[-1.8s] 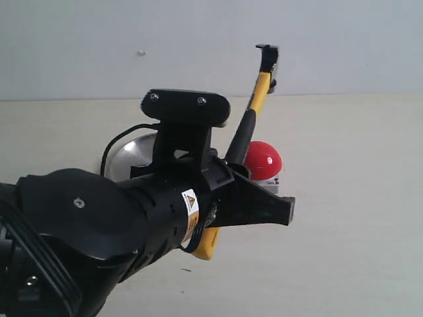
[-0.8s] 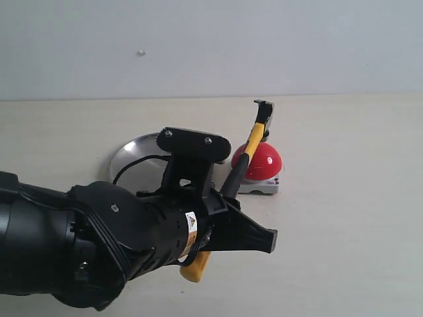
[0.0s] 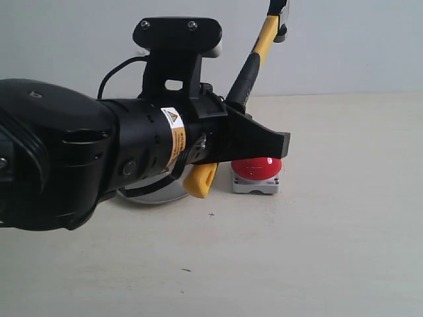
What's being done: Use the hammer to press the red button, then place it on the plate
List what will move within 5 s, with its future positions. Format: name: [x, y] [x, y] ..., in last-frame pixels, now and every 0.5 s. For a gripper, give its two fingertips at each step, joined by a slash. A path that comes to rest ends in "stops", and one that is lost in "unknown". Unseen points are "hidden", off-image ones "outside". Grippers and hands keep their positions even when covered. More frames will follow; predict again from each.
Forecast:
black and yellow claw hammer: [241, 96] [239, 108] [228, 174] [233, 86] [231, 213] [235, 70] [147, 87] [152, 113] [158, 122] [162, 127] [164, 124]
robot's left gripper: [232, 118]/[254, 123] [231, 131]/[253, 136] [220, 192]/[239, 199] [225, 109]/[248, 114] [219, 235]/[237, 244] [229, 98]/[250, 99] [150, 115]/[162, 109] [158, 137]/[166, 128] [165, 148]/[172, 140] [170, 152]/[177, 144] [167, 146]/[173, 138]

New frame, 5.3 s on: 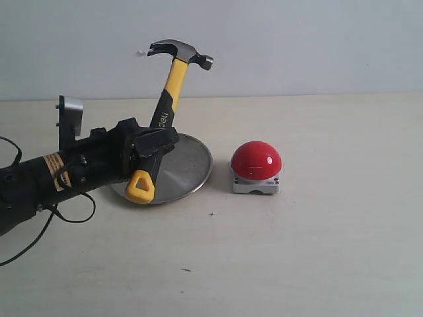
black and yellow claw hammer: [165, 118] [137, 124] [151, 115] [153, 121] [153, 124] [151, 125] [145, 136] [138, 151] [150, 144] [155, 147] [153, 154]
robot's left gripper: [172, 141]/[178, 133] [145, 142]/[151, 132] [160, 140]/[165, 131] [158, 145]/[166, 136] [158, 146]/[166, 136] [161, 148]/[168, 138] [145, 155]/[152, 142] [144, 168]/[151, 156] [166, 155]/[173, 143] [165, 164]/[173, 153] [161, 171]/[170, 161]

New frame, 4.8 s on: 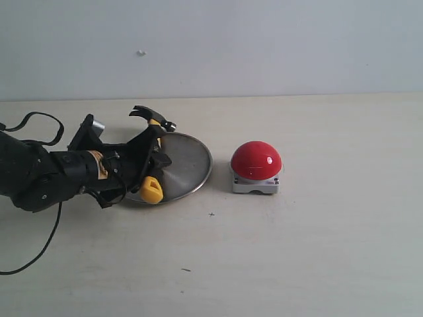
black and yellow claw hammer: [153, 153] [154, 155] [158, 158] [163, 161] stops
robot's left gripper: [161, 170]/[170, 159] [162, 172]/[171, 162] [162, 175]/[174, 163] [161, 182]/[181, 163] [166, 150]/[180, 137] [149, 118]/[150, 117] [24, 162]/[24, 162] outside outside outside outside

